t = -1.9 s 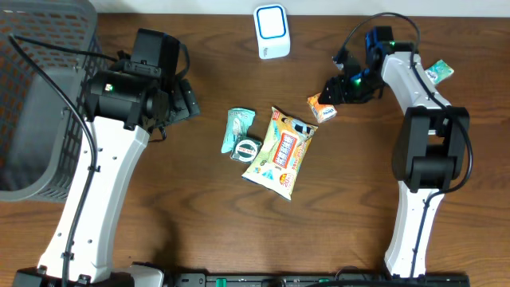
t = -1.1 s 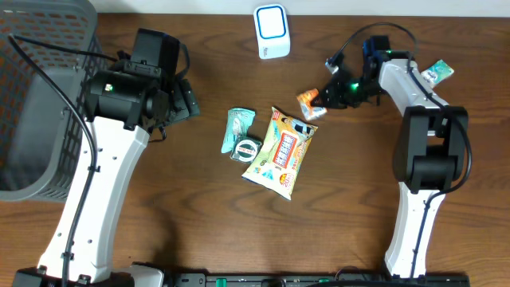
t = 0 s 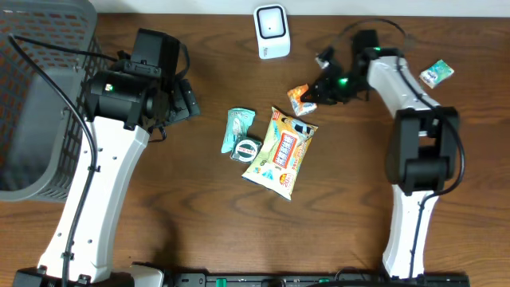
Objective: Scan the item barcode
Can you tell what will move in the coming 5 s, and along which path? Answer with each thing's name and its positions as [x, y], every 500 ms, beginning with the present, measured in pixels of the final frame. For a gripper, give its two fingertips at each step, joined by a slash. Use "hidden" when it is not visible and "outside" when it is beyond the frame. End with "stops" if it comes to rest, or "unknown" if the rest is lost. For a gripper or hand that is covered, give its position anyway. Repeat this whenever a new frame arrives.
small orange packet: [302, 100] hidden hidden hidden hidden hidden [466, 93] hidden hidden [468, 96] [468, 96]
small green tissue packet: [437, 73] [437, 73] [437, 73] [437, 73] [437, 73] hidden hidden hidden hidden [466, 72] [466, 72]
large yellow printed bag: [281, 153] [281, 153] [281, 153] [281, 153] [281, 153] [281, 153] [281, 153] [281, 153] [281, 153] [281, 153] [294, 155]
robot's right gripper: [304, 98]/[304, 98] [290, 11]/[290, 11] [271, 18]/[271, 18] [313, 24]/[313, 24] [400, 53]/[400, 53] [436, 70]/[436, 70] [454, 85]/[479, 88] [438, 37]/[474, 52] [344, 85]/[364, 93] [278, 124]/[297, 122] [288, 151]/[304, 149]

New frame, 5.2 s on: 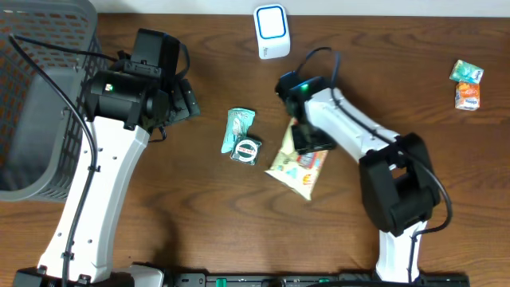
large yellow printed bag: [302, 156] [308, 158] [308, 158] [309, 158] [323, 155] [319, 152] [316, 149] [315, 147] [315, 147] [318, 147] [335, 147]
robot's right gripper: [308, 152]/[325, 150] [299, 141]/[329, 136] [270, 153]/[306, 142] [284, 167]/[318, 157] [310, 157]/[317, 155] [303, 121]/[303, 121] [310, 135]/[314, 136] [351, 124]/[372, 133] [308, 130]/[318, 128] [291, 142]/[298, 139] [345, 139]/[358, 137]

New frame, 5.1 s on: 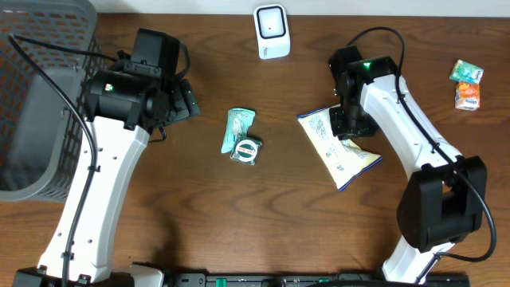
large yellow printed bag: [338, 147] [330, 150] [323, 154] [318, 157] [319, 157] [320, 156] [322, 152] [324, 153] [325, 154] [323, 153] [318, 150]
robot's right gripper: [344, 138]/[356, 136] [338, 157]/[339, 157] [314, 146]/[318, 145] [321, 176]/[321, 176] [326, 167]/[328, 166] [312, 147]/[318, 146] [328, 135]/[337, 134] [324, 171]/[331, 171] [331, 140]/[364, 140] [314, 147]/[345, 147] [319, 153]/[319, 153]

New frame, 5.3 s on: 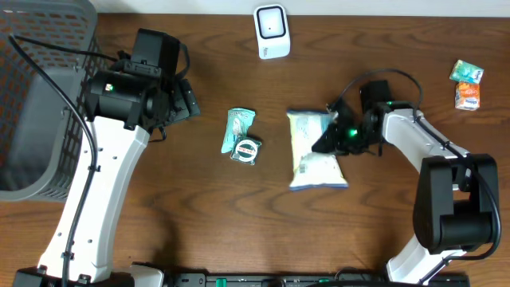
large yellow printed bag: [316, 149] [308, 90] [303, 92] [303, 91] [298, 94] [341, 104] [352, 125] [343, 133] [333, 138] [323, 143] [318, 138]
robot's right gripper: [313, 147]/[313, 147] [308, 92]/[308, 92] [302, 94]/[302, 94] [302, 93]/[302, 93] [295, 96]/[295, 96] [336, 104]/[336, 104] [355, 123]/[356, 122] [311, 146]/[324, 139] [291, 127]/[327, 112] [309, 143]/[339, 137] [319, 142]/[319, 142]

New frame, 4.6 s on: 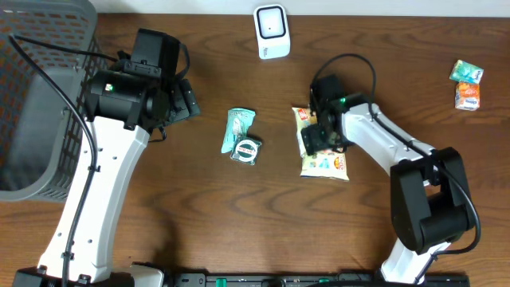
large yellow printed bag: [321, 143] [317, 137] [303, 94] [288, 52] [292, 14] [395, 38] [438, 68] stops
robot's right gripper: [309, 148]/[337, 142] [317, 137]/[317, 136] [293, 20]/[294, 20] [282, 22]/[283, 22] [304, 8]/[304, 8] [414, 54]/[432, 52] [398, 69]/[437, 69] [305, 84]/[324, 84] [240, 119]/[269, 112] [238, 129]/[254, 128] [248, 127]/[248, 127]

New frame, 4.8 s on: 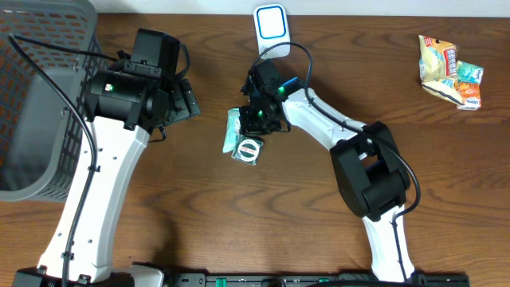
long teal packet: [237, 131] [242, 128] [242, 128] [242, 128] [242, 128] [248, 128] [263, 128] [277, 128] [298, 130] [312, 132] [312, 132]
dark square packet with round white label: [248, 150] [253, 149] [253, 149] [253, 149] [253, 156] [254, 166] [256, 166] stops
robot's right gripper: [242, 132]/[242, 132] [274, 103]/[274, 103] [252, 133]/[262, 132] [248, 155]/[256, 153] [252, 121]/[253, 120] [248, 150]/[252, 148] [237, 119]/[264, 117] [250, 133]/[263, 133] [314, 134]/[331, 134] [294, 128]/[316, 120] [296, 134]/[313, 125]

